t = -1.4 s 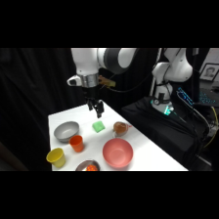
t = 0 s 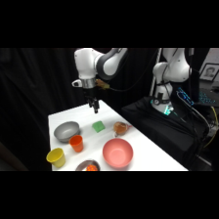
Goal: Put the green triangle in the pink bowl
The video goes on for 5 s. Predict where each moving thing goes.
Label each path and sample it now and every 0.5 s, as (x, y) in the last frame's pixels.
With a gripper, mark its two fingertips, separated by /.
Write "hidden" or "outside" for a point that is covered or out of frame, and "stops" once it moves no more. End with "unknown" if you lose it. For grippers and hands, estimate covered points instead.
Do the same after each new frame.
green triangular sponge: (99, 127) (99, 127) (99, 127) (99, 127) (99, 127) (98, 126) (98, 126) (97, 122) (96, 116) (96, 109) (96, 107)
black robot gripper: (90, 107)/(96, 113) (92, 112)/(98, 118) (93, 117)/(98, 123) (94, 120)/(99, 125) (96, 123)/(100, 128) (97, 125)/(99, 127) (97, 125)/(99, 127) (96, 121)/(98, 123) (96, 115)/(97, 117) (95, 109)/(97, 111) (95, 106)/(97, 108)

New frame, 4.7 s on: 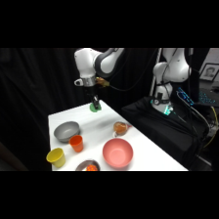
green triangular sponge: (95, 107) (96, 107) (100, 112) (105, 119) (111, 124) (115, 130) (115, 138) (117, 147) (117, 151) (114, 153) (115, 154)
black robot gripper: (95, 107)/(96, 109) (95, 106)/(97, 108) (100, 112)/(102, 114) (105, 118)/(107, 120) (110, 123)/(113, 126) (114, 130)/(116, 132) (115, 137)/(117, 140) (117, 145)/(119, 148) (117, 150)/(119, 153) (114, 151)/(117, 155) (113, 146)/(118, 153)

